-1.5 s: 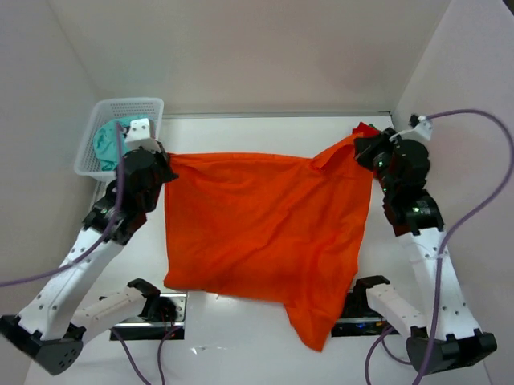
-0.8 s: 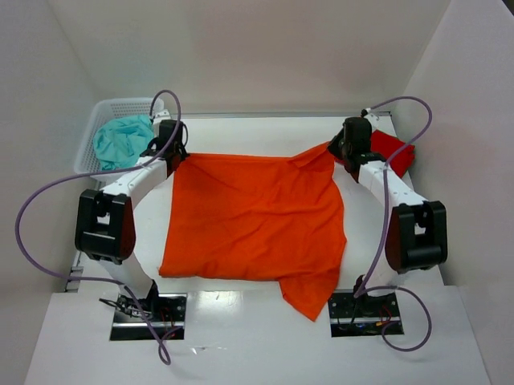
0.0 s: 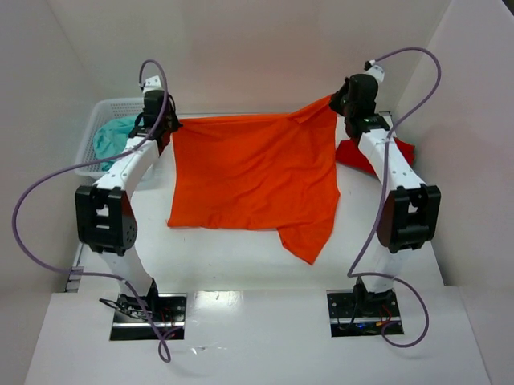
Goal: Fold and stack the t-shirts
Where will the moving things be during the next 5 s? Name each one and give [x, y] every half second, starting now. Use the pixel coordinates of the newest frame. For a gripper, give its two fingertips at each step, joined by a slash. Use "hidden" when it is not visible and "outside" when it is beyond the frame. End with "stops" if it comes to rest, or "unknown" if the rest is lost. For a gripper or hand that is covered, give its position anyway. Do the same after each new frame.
orange t-shirt: [259, 173] [254, 199] [249, 226] [251, 215] [257, 182] [261, 140] [269, 197] [262, 232] [261, 217] [257, 207] [253, 193]
robot's left gripper: [171, 119]/[171, 119] [92, 119]/[92, 119] [58, 146]/[58, 146] [114, 146]/[114, 146] [149, 132]/[149, 132] [121, 98]/[121, 98] [77, 155]/[77, 155] [159, 153]/[159, 153] [176, 171]/[176, 171] [175, 140]/[175, 140] [172, 138]/[172, 138]
robot's right gripper: [334, 96]/[334, 96] [440, 111]/[440, 111] [458, 130]/[458, 130] [408, 131]/[408, 131] [364, 134]/[364, 134] [406, 85]/[406, 85] [486, 154]/[486, 154] [362, 142]/[362, 142] [338, 153]/[338, 153] [330, 128]/[330, 128] [325, 127]/[325, 127]

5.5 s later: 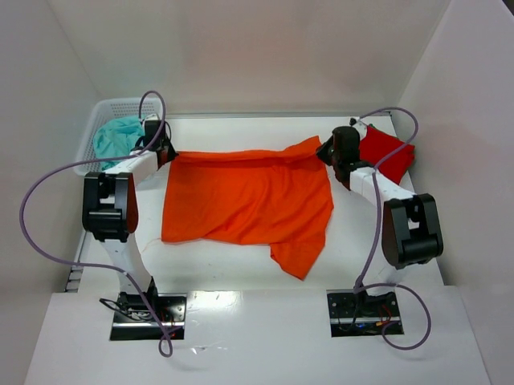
robot's left gripper: [169, 155]/[169, 155] [169, 167]/[169, 167] [168, 165]/[168, 165] [167, 169]/[167, 169] [166, 172]/[166, 172] [164, 174]/[164, 174] [164, 174]/[173, 169] [179, 151]/[186, 148] [185, 162]/[185, 162] [179, 161]/[179, 161] [177, 161]/[177, 161]
robot's right gripper: [318, 149]/[318, 149] [314, 169]/[314, 169] [315, 169]/[315, 169] [315, 183]/[315, 183] [319, 185]/[319, 185] [321, 184]/[321, 184] [316, 180]/[327, 189] [316, 146]/[317, 147] [310, 159]/[310, 159] [312, 164]/[312, 164] [320, 165]/[320, 165]

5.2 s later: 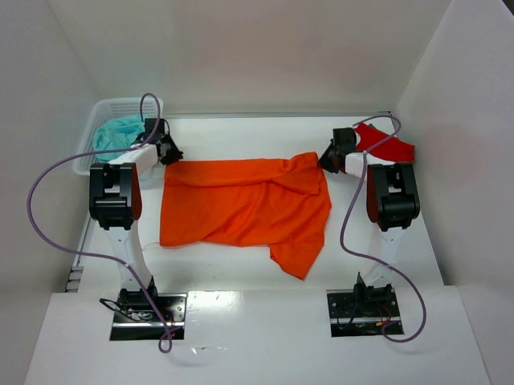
orange t-shirt: [251, 207] [251, 207] [251, 207] [251, 207] [250, 207] [250, 206] [249, 202] [248, 198] stops
robot's left gripper: [177, 159]/[181, 158] [173, 140]/[192, 132] [164, 183]/[187, 173] [155, 198]/[179, 185] [156, 197]/[181, 184] [157, 198]/[182, 185] [163, 203]/[186, 188] [162, 221]/[183, 206] [178, 244]/[200, 232] [173, 262]/[191, 244] [181, 256]/[185, 251]
robot's right gripper: [319, 163]/[322, 165] [323, 135]/[338, 145] [303, 209]/[319, 218] [296, 241]/[315, 248] [294, 262]/[312, 269] [301, 269]/[304, 270] [304, 239]/[304, 239] [319, 215]/[319, 215] [324, 206]/[324, 206] [322, 203]/[322, 203] [322, 203]/[322, 203]

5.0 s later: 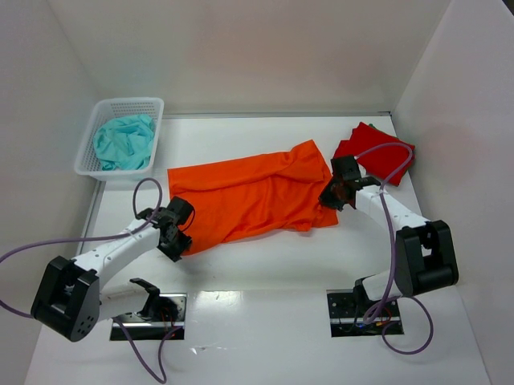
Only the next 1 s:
orange t-shirt: [251, 197] [253, 194] [259, 188]
robot's left gripper: [180, 257]/[186, 250] [183, 253]/[183, 253] [177, 235]/[177, 235]
robot's right gripper: [322, 203]/[322, 203] [328, 202]/[328, 202] [345, 202]/[345, 202]

